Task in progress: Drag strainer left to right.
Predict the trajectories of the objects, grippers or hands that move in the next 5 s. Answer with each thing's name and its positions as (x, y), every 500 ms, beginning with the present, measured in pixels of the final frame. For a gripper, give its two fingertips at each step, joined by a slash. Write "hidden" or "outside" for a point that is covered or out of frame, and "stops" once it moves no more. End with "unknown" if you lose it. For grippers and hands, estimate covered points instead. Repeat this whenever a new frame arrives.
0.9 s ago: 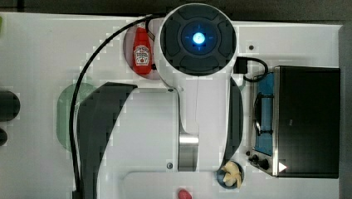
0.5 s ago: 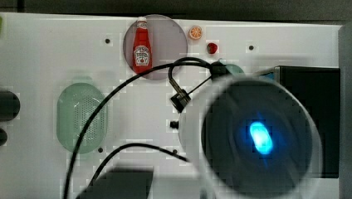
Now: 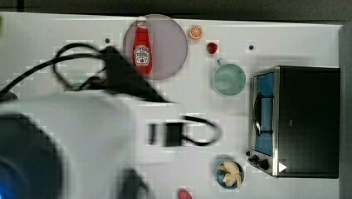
green oval strainer: (82, 118) (82, 118) (82, 118) (82, 118) (82, 119) (82, 119) (93, 119) (113, 119) (132, 117) (152, 115) (175, 117)
gripper: (142, 128)/(109, 95) (62, 139)/(44, 108) (47, 144)/(39, 116) (77, 134)/(77, 110) (93, 127)/(96, 105) (94, 130)/(96, 108) (103, 127)/(105, 105) (128, 129)/(130, 107) (149, 125)/(149, 104) (170, 121)/(169, 99) (192, 126)/(190, 105)

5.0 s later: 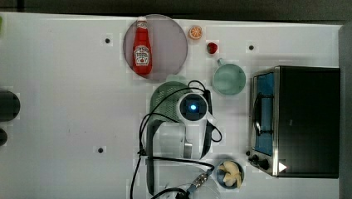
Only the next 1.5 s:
green oval strainer: (174, 117) (185, 119) stops
gripper: (191, 126)/(189, 104) (201, 128)/(198, 106) (190, 128)/(183, 105) (170, 123)/(148, 100)

